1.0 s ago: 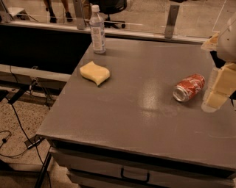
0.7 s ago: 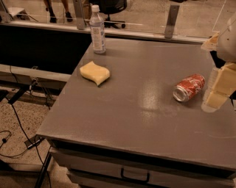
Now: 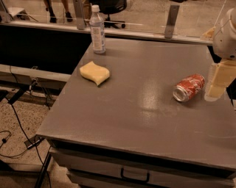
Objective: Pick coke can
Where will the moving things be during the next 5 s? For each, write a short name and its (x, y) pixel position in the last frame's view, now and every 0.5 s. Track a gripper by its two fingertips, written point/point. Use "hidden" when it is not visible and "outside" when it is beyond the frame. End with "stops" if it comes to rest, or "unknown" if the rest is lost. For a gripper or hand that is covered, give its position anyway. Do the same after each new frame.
red coke can: (189, 88) (189, 88) (189, 88) (189, 88) (189, 88) (189, 88) (189, 88) (189, 88) (186, 86) (185, 83) (185, 79)
robot gripper: (200, 38)/(210, 100) (197, 38)/(214, 97) (191, 39)/(214, 96) (183, 45)/(213, 96) (174, 55)/(214, 99) (170, 59)/(212, 99) (168, 65)/(208, 100) (167, 72)/(204, 102) (172, 82)/(192, 99) (172, 80)/(191, 97) (172, 76)/(189, 93)

